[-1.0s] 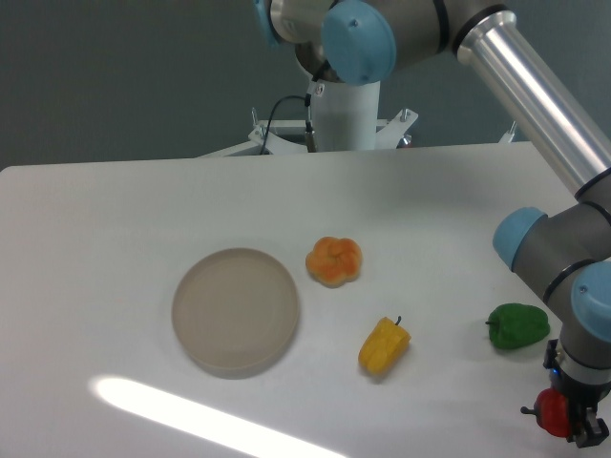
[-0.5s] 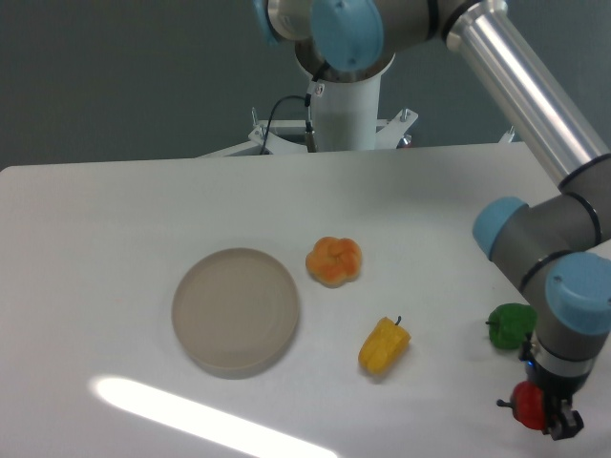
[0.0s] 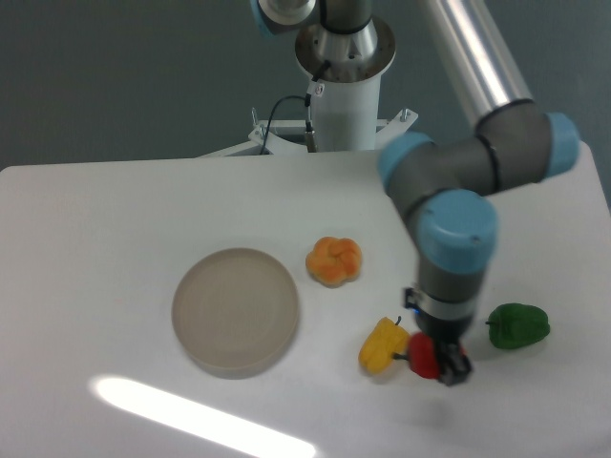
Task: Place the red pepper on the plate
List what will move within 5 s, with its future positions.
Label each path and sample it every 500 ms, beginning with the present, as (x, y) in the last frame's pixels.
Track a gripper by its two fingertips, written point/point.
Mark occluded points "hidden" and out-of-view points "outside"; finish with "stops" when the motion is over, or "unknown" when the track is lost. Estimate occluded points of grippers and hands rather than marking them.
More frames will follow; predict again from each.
red pepper: (431, 357) (301, 314) (258, 306) (250, 309) (247, 312) stops
gripper: (444, 372)/(434, 348) (300, 325)/(290, 304) (263, 313)/(253, 293) (255, 319)/(245, 300) (254, 323)/(244, 304) (254, 326)/(244, 307) (253, 326)/(243, 307) (253, 325)/(243, 305) (257, 331)/(240, 298) (264, 334)/(241, 292) (322, 330)/(290, 290)

